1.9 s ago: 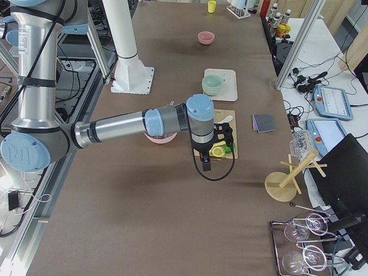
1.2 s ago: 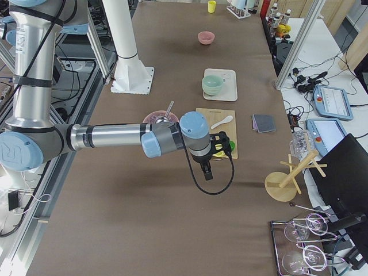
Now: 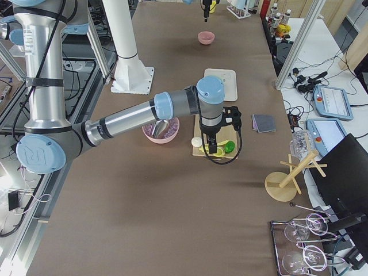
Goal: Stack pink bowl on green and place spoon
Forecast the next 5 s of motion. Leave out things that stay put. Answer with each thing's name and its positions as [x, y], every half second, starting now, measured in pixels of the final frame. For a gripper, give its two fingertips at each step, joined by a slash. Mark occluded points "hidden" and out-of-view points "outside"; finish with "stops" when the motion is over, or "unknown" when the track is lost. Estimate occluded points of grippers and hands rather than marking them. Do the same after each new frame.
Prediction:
small pink bowl: [206, 38] [206, 38] [206, 38] [206, 38] [208, 37] [210, 37] [212, 36] [214, 35] [217, 35] [215, 42] [214, 52]
robot's left gripper: [206, 16]/[204, 21] [207, 26]/[206, 30] [207, 30]/[206, 32] [206, 31]/[206, 32] [207, 31]/[207, 31] [209, 30]/[209, 31] [210, 29]/[210, 30] [213, 28]/[213, 28] [214, 28]/[214, 28] [211, 34]/[211, 34] [209, 45]/[209, 45]

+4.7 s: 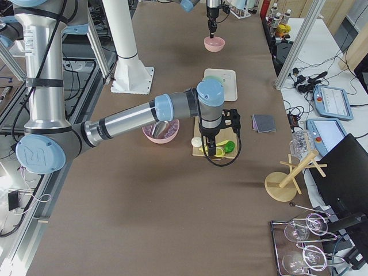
small pink bowl: [214, 44] [213, 57] [215, 67] [215, 69] [215, 70] [215, 72] [214, 75] [213, 78] [213, 79] stops
robot's left gripper: [210, 37]/[210, 37] [209, 49]/[209, 49] [210, 60]/[210, 60] [211, 62]/[211, 63] [210, 63]/[211, 63] [211, 64]/[211, 64] [211, 68]/[211, 68] [209, 71]/[210, 71] [209, 72]/[209, 72] [208, 73]/[208, 73] [209, 74]/[209, 75]

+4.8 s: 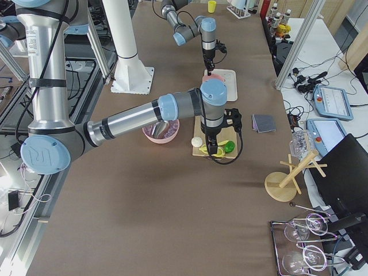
robot's left gripper: [209, 74]/[209, 75] [209, 72]/[211, 74] [211, 48]/[213, 54] [215, 23]/[214, 29] [215, 3]/[213, 9] outside/[210, 3] outside/[207, 4] stops
robot's right gripper: [209, 133]/[212, 152] [209, 132]/[213, 150] [211, 129]/[215, 147] [211, 125]/[217, 142] [213, 118]/[222, 132] [217, 113]/[227, 125] [218, 108]/[229, 119] [219, 106]/[230, 116] stops

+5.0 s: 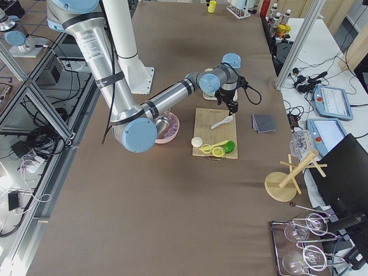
robot's right gripper: [220, 106]/[230, 115] [220, 105]/[230, 115] [220, 105]/[230, 115] [220, 105]/[231, 114] [220, 104]/[231, 114] [220, 103]/[231, 113] [221, 103]/[231, 112] [220, 109]/[231, 118] [217, 116]/[226, 126] [214, 119]/[222, 128] [213, 121]/[220, 129]

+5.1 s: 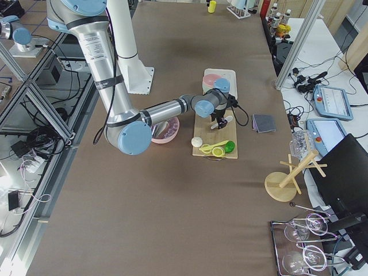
white spoon: [223, 122] [223, 122] [225, 118] [221, 106] [215, 93] [209, 81] [209, 79] [210, 80] stops
robot's right gripper: [213, 121]/[220, 129] [214, 123]/[218, 128] [217, 122]/[219, 124] [222, 99]/[224, 101] [212, 77]/[213, 79] [201, 77]/[202, 79] [201, 80]/[202, 82] [204, 80]/[205, 84] [209, 76]/[211, 85] [223, 80]/[226, 90] [235, 96]/[240, 108]

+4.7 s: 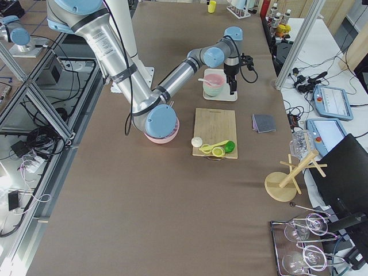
robot's left gripper: outside/[206, 3] outside/[204, 1] outside/[204, 1] outside/[202, 1] outside outside outside stops
robot's right gripper: [228, 84]/[232, 95] [237, 105]/[243, 118] [231, 140]/[239, 155] [206, 165]/[209, 184] [184, 173]/[184, 193] [184, 171]/[183, 191] stops

